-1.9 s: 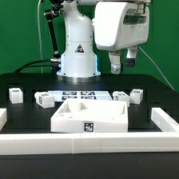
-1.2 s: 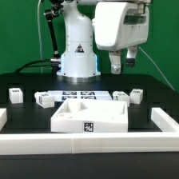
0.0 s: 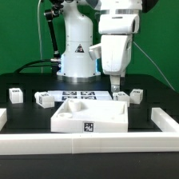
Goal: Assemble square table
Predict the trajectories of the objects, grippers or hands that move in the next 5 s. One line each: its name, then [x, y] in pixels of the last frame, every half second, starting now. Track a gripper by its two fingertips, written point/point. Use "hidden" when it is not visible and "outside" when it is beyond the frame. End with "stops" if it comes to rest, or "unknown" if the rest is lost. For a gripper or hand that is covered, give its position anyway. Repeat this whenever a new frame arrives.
white square tabletop: [92, 115] [92, 115] [92, 115] [92, 115] [91, 115] [91, 115] [92, 116] [93, 116] [97, 117] [105, 119] [109, 121]
gripper: [117, 90]/[121, 84] [110, 95]/[114, 89] [104, 100]/[108, 93] [103, 107]/[106, 100] [101, 112]/[105, 104] [103, 109]/[103, 108] [103, 109]/[103, 108] [104, 109]/[105, 108] [105, 109]/[105, 108] [106, 111]/[106, 110] [107, 112]/[107, 111]

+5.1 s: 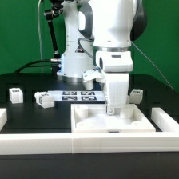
white square tabletop: [109, 122] [117, 124] [120, 124] [122, 124] [125, 124] stops
gripper: [109, 112]/[108, 111] [118, 115]/[117, 114] [125, 115]/[124, 114] [125, 117]/[123, 112] [127, 114]/[122, 105] [128, 92]/[130, 87] [124, 93]/[132, 88] [122, 90]/[141, 87] [122, 90]/[145, 88] [122, 89]/[145, 89] [122, 90]/[145, 90]

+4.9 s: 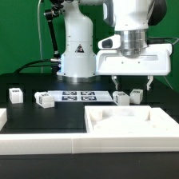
white table leg: [136, 96] [136, 96] [136, 96] [136, 96] [136, 96] [136, 96] [136, 96] [136, 96] [136, 96] [138, 96] [142, 91]
gripper: [122, 90]/[145, 90] [119, 90]/[142, 91] [118, 87]/[140, 88] [121, 88]/[144, 90] [124, 89]/[146, 91] [126, 90]/[149, 92] [130, 91]/[152, 93] [129, 93]/[151, 95] [130, 93]/[148, 95] [134, 94]/[143, 95] [137, 91]/[147, 92]

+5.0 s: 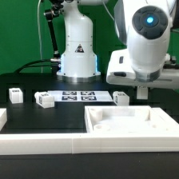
white table leg: [142, 91] [145, 83] [143, 82] [140, 80] [137, 78] [134, 77] [132, 79] [140, 83] [149, 87] [157, 90] [157, 93]
gripper: [137, 91]/[147, 92] [140, 81]/[151, 81] [137, 80]/[148, 80] [134, 78]/[145, 76] [131, 76]/[142, 74] [127, 73]/[139, 72] [125, 73]/[138, 72] [124, 76]/[136, 75] [141, 84]/[155, 82] [150, 85]/[164, 84] [148, 89]/[162, 88]

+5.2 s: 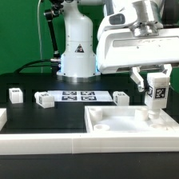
white table leg: [157, 94] [161, 100] [162, 103] [157, 104] [159, 105] [159, 108] [161, 110] stops
gripper: [148, 89]/[162, 88] [152, 95]/[165, 94] [153, 98]/[166, 97] [147, 99]/[161, 97] [150, 100]/[164, 98] [150, 104]/[164, 102] [152, 106]/[165, 105] [149, 107]/[167, 105] [143, 108]/[173, 105] [144, 98]/[174, 95] [146, 101]/[176, 95]

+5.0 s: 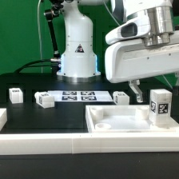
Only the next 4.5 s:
gripper: [146, 101]/[176, 95] [141, 103]/[170, 97] [146, 102]/[177, 96] [147, 102]/[173, 97] [151, 101]/[166, 98] [150, 100]/[165, 99] [153, 99]/[166, 100] [145, 100]/[175, 100] [143, 102]/[176, 99] [144, 102]/[174, 96]

